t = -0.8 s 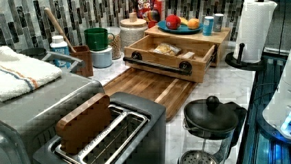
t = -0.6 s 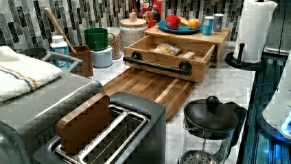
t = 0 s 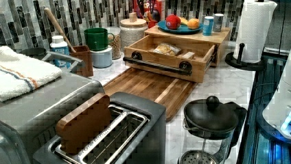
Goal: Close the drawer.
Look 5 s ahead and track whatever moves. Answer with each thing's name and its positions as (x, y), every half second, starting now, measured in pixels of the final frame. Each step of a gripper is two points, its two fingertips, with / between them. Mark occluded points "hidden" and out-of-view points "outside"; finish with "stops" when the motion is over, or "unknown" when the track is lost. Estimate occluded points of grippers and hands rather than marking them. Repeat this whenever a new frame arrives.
wooden drawer with black handle: (170, 58) (170, 58) (170, 58) (170, 58) (171, 57) (172, 56) (174, 54) (178, 50) (183, 46) (185, 44) (186, 44)
black robot gripper: (142, 13)/(151, 12) (127, 17)/(147, 14) (119, 34)/(130, 32) (127, 59)/(131, 57) (140, 67)/(143, 66) (151, 70)/(154, 69) (159, 70)/(161, 69) (161, 65)/(163, 64) (165, 60)/(166, 59) (167, 57)/(169, 56) (167, 56)/(169, 55)

